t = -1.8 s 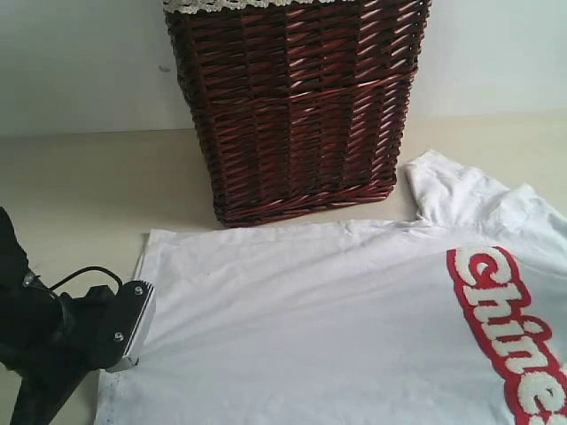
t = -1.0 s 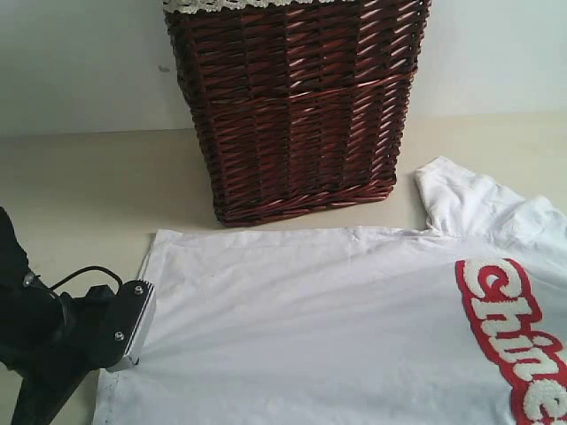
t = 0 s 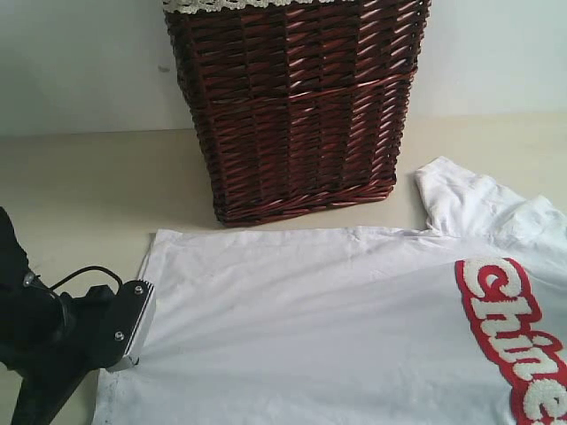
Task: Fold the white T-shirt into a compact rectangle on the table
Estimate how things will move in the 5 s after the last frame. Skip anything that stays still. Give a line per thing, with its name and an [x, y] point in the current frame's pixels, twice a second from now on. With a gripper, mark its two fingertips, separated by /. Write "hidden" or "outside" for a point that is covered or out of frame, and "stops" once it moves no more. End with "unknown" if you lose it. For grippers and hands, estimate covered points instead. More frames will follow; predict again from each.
white T-shirt with red lettering: [361, 320] [361, 322] [360, 324] [346, 309] [312, 267] [298, 231] [288, 197] [283, 341] [297, 363] [319, 403] [298, 357]
robot's left gripper: [134, 369]/outside [133, 368]/outside [123, 401]/[121, 411] [87, 367]/[87, 371] outside outside outside outside outside outside outside

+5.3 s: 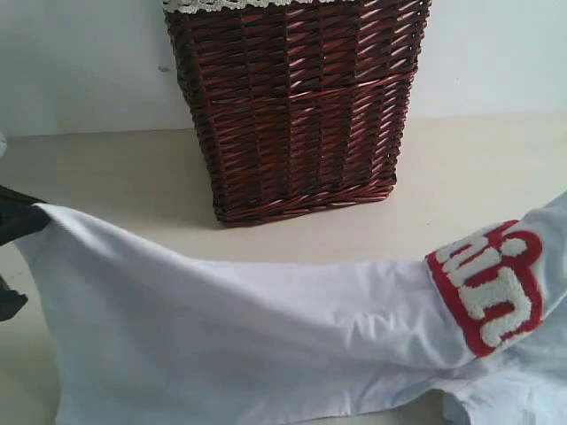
white T-shirt with red lettering: [285, 329] [306, 318] [327, 307] [344, 298] [344, 298] [344, 298] [344, 298] [344, 298] [344, 298] [345, 297] [352, 292]
robot's left gripper: [48, 210]/[50, 213] [112, 177]/[115, 181] [34, 114]/[62, 125] [106, 288]/[106, 289] outside outside outside outside stops
robot's right gripper: outside outside outside outside outside outside outside outside [557, 282]/[557, 281] [529, 264]/[530, 264] [522, 200]/[522, 200]

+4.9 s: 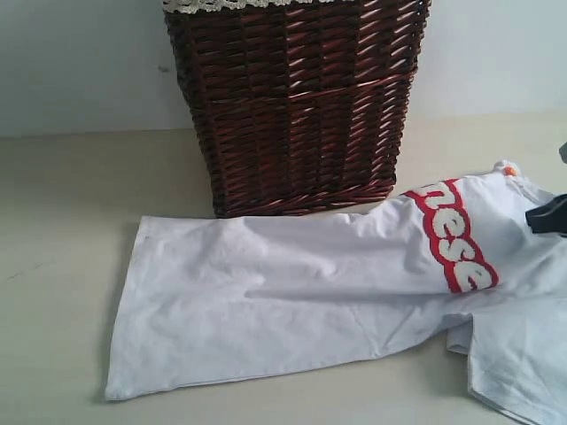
white T-shirt with red lettering: [353, 290] [346, 303] [340, 317] [337, 330] [340, 326] [348, 314] stops
robot's right gripper: [525, 216]/[525, 216] [493, 269]/[493, 269] [552, 377]/[552, 376] [505, 280]/[502, 251] [442, 276]/[442, 267] [431, 236]/[441, 221] [422, 192]/[452, 162] [530, 359]/[493, 300] outside outside outside/[549, 423]

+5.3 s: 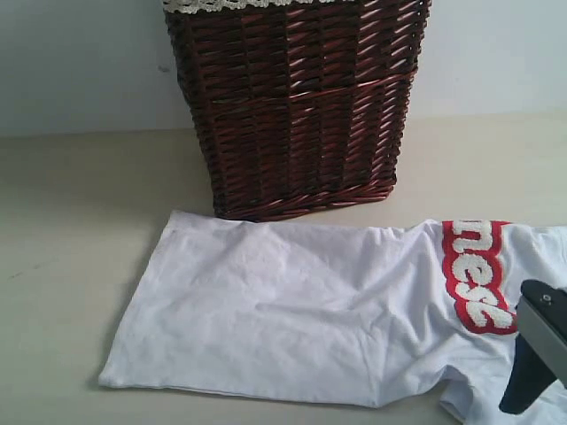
white T-shirt with red lettering: [349, 313] [349, 314] [346, 317] [343, 312] [342, 310] [342, 310] [342, 310] [342, 310] [341, 309] [334, 310] [330, 314]
robot's right gripper: outside/[507, 408] outside [493, 383]/[492, 382] [467, 234]/[467, 233] [452, 254]/[468, 218] [492, 382]/[475, 328] [463, 333]/[463, 330] [461, 367]/[455, 326] [457, 347]/[457, 344] [447, 353]/[447, 350] [446, 353]/[446, 340]

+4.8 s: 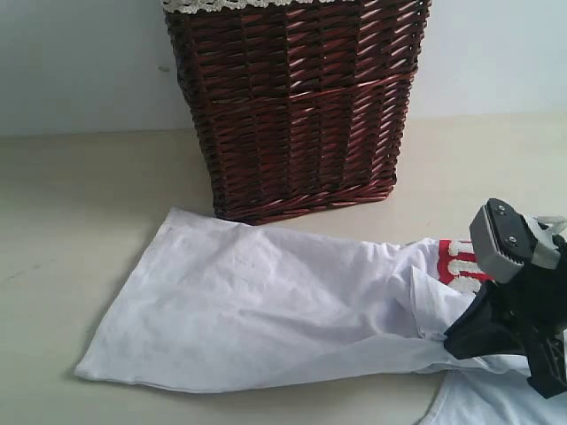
white T-shirt with red lettering: [330, 312] [330, 318] [330, 317] [327, 318] [323, 316] [320, 342] [322, 351] stops
robot's right gripper: [447, 352]/[447, 347] [446, 379]/[442, 354] [436, 385]/[430, 359] [430, 381]/[429, 379] [427, 381]/[426, 378] [460, 416]/[459, 413] [489, 414]/[486, 406] [457, 371]/[457, 360] [491, 419]/[477, 372] [493, 415]/[480, 369] [484, 402]/[480, 388]

